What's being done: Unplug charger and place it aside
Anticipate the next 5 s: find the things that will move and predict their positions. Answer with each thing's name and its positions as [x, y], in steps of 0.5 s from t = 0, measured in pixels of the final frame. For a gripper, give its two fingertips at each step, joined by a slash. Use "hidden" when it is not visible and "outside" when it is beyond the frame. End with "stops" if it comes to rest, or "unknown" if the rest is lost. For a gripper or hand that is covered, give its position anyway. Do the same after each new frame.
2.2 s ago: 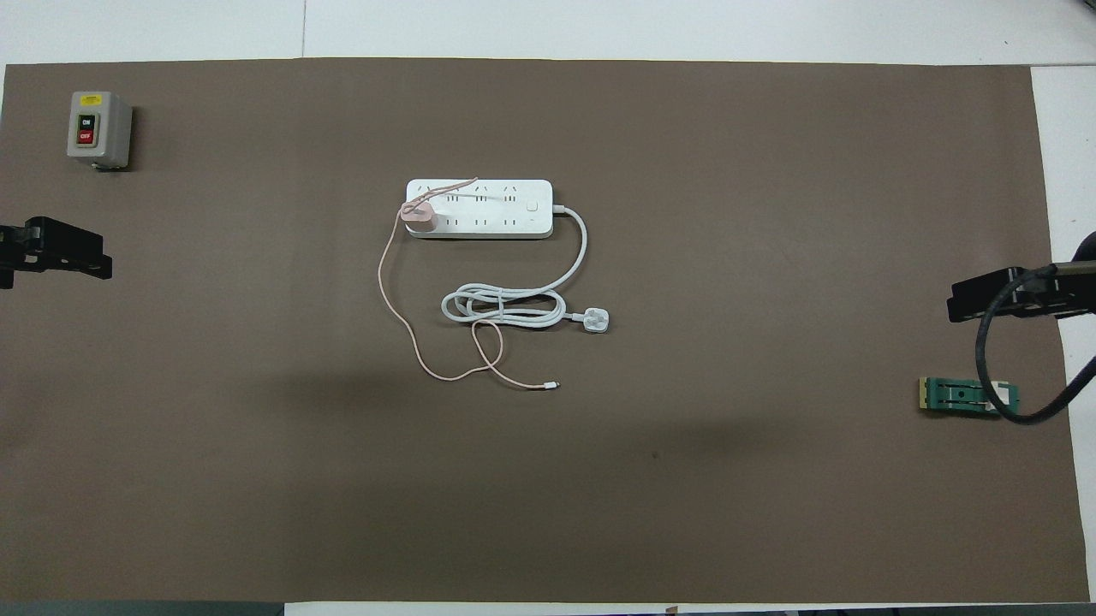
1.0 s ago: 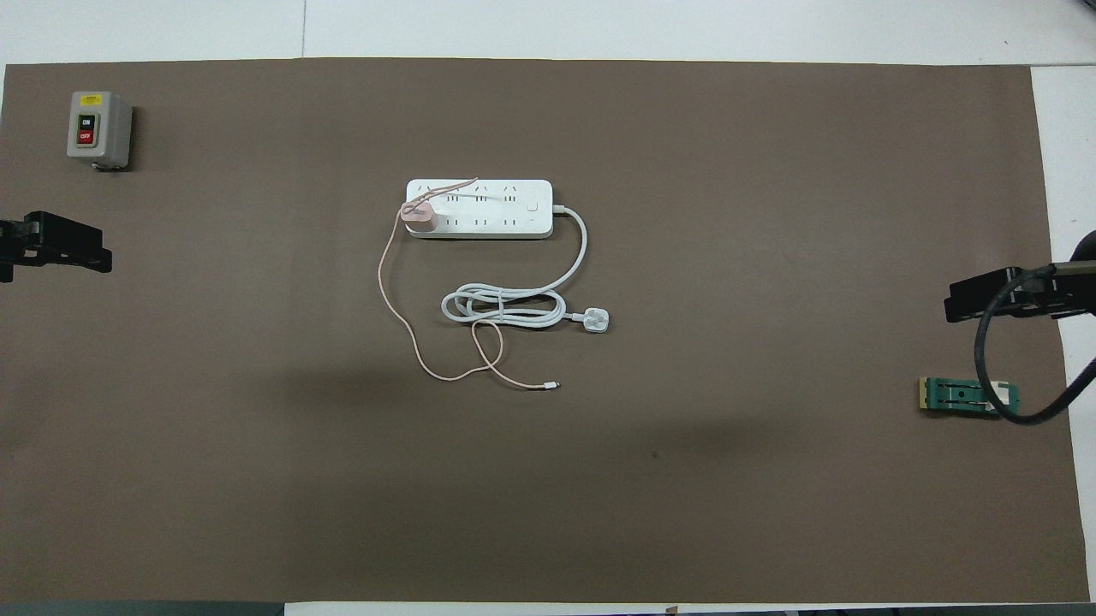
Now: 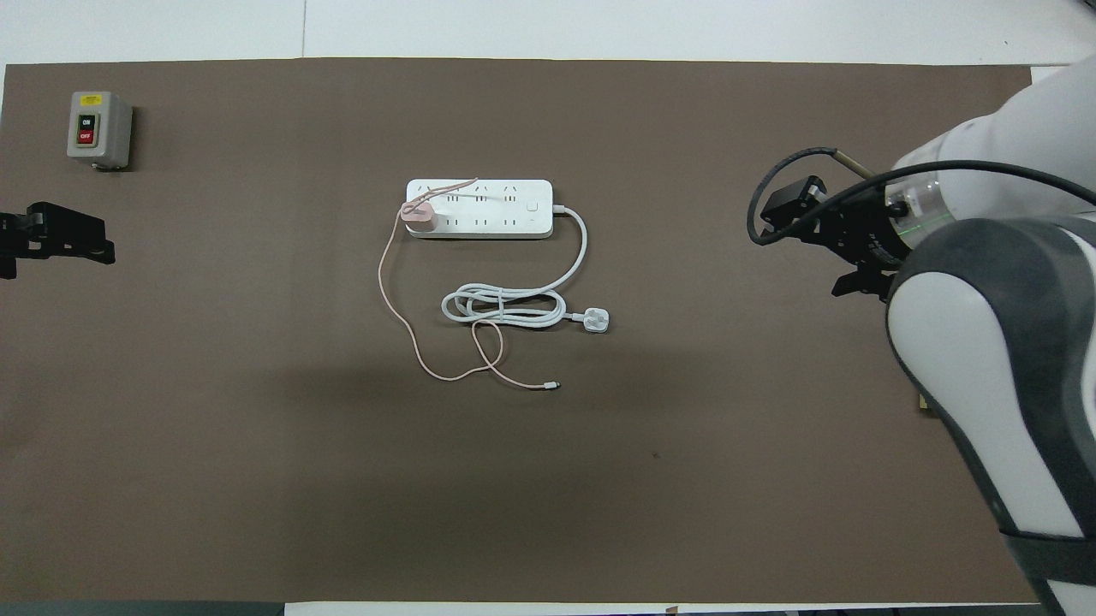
robot's left gripper: [103, 253]/[11, 268] [106, 247]/[17, 272] [174, 221]/[108, 274] [246, 168]/[217, 236] [297, 154]/[297, 217] [362, 166]/[368, 226] [409, 190]/[414, 247] [418, 195]/[421, 253] [417, 194]/[421, 247] [419, 210]/[420, 229] [419, 210]/[420, 230]
robot's right gripper: [837, 284]/[768, 239] [695, 273]/[653, 214] [618, 253]/[592, 191] [560, 249]/[546, 187] [531, 243]/[522, 185] [519, 247]/[510, 190] [521, 240]/[512, 184] stops

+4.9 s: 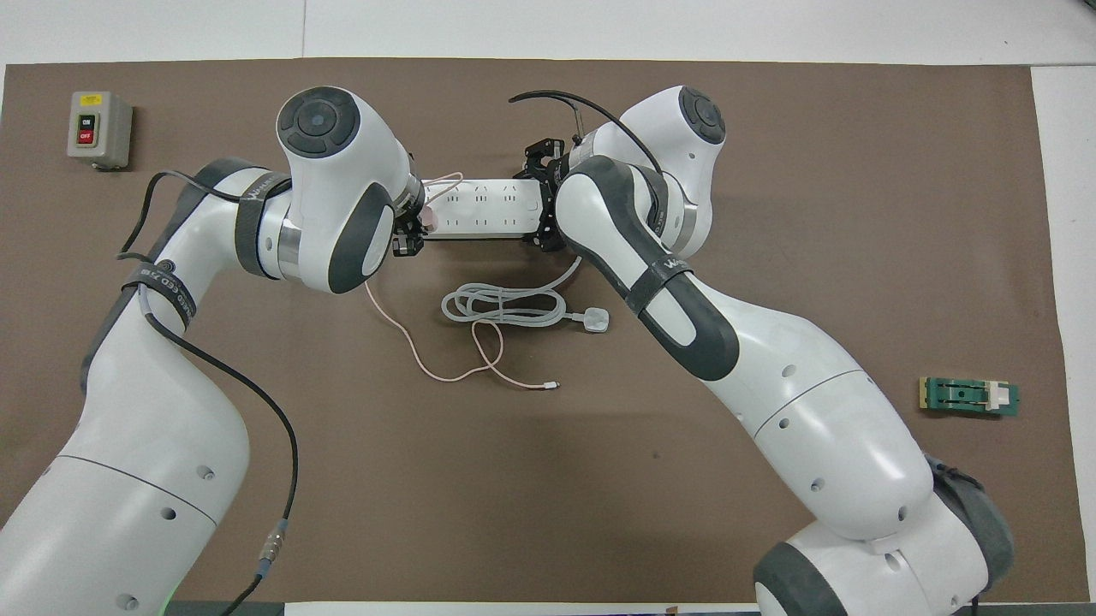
pink charger with cable: [420, 217] [415, 214] [324, 179] [208, 185] [124, 206] [118, 247] [156, 292] [161, 302] stops
robot's left gripper: [419, 210]/[420, 230] [418, 208]/[417, 228] [322, 174]/[322, 196] [207, 178]/[204, 200] [113, 199]/[104, 221] [134, 231]/[121, 252] [130, 216]/[88, 274] [102, 222]/[34, 270] [83, 280]/outside [78, 291]/outside [91, 283]/outside
robot's right gripper: [527, 236]/[518, 182] [527, 236]/[518, 182] [527, 235]/[518, 182] [527, 235]/[518, 182] [528, 236]/[517, 181] [524, 223]/[511, 163] [569, 203]/[553, 136] [629, 175]/[614, 98] [743, 202]/[707, 128] [824, 208]/[768, 152] [935, 198]/[857, 182]

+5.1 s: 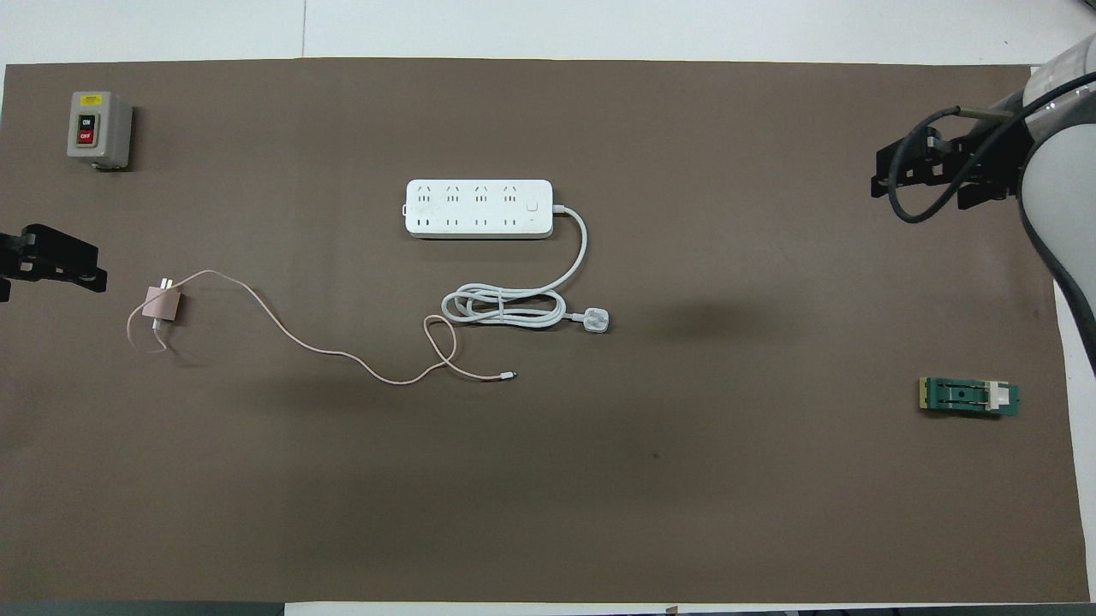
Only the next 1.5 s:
robot's right gripper: [957, 197]/[876, 186] [1064, 257]/[969, 268] [1067, 288]/[973, 297] [1064, 284]/[971, 293]

